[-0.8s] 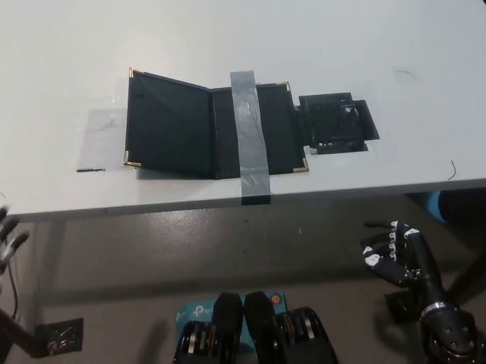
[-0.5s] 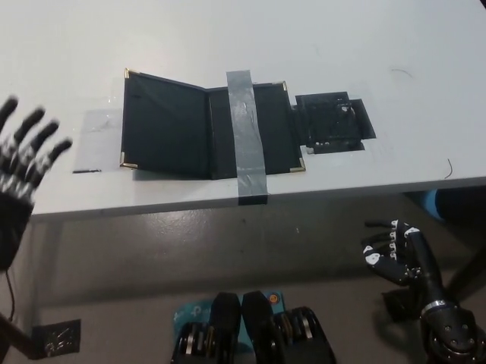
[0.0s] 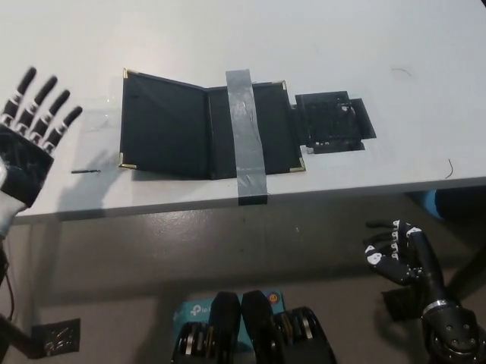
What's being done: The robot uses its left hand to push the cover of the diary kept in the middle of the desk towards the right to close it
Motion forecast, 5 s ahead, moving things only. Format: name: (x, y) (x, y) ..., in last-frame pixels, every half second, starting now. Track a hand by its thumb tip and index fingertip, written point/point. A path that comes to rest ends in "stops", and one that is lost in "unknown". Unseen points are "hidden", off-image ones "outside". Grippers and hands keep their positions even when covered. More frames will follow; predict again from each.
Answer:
black diary with gold corners: (212, 127) (212, 127) (211, 131) (211, 131) (212, 129) (216, 129) (217, 129) (221, 124) (235, 119) (253, 118) (267, 123)
left robot hand: (0, 77)/(33, 70) (2, 99)/(68, 101) (32, 107)/(88, 115) (17, 100)/(57, 108) (3, 106)/(43, 116) (27, 115)/(73, 126) (65, 114)/(112, 123) (114, 115)/(152, 126) (167, 114)/(186, 123) (232, 119)/(221, 117) (286, 152)/(252, 127)
right robot hand: (367, 243)/(368, 224) (368, 242)/(369, 223) (368, 240)/(369, 220) (368, 239)/(369, 220) (369, 239)/(369, 219) (368, 237)/(369, 217) (368, 234)/(368, 214) (370, 232)/(369, 213) (367, 233)/(366, 214) (365, 236)/(362, 217) (368, 236)/(362, 217)

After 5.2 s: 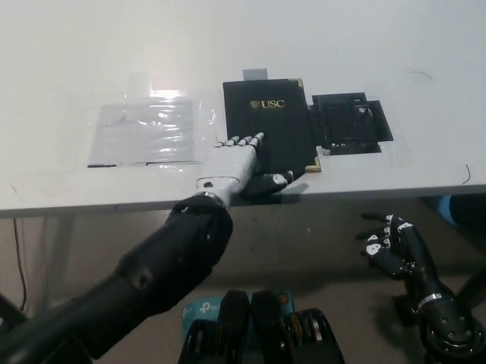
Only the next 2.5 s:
black diary with gold corners: (271, 126) (281, 124) (248, 128) (255, 128) stops
left robot hand: (303, 171)/(262, 134) (314, 183)/(279, 133) (430, 148)/(395, 113) (254, 148)/(258, 114) (94, 218)/(118, 223) (0, 295)/(15, 295)
right robot hand: (370, 235)/(362, 215) (364, 232)/(355, 212) (362, 242)/(356, 224) (361, 246)/(355, 229) stops

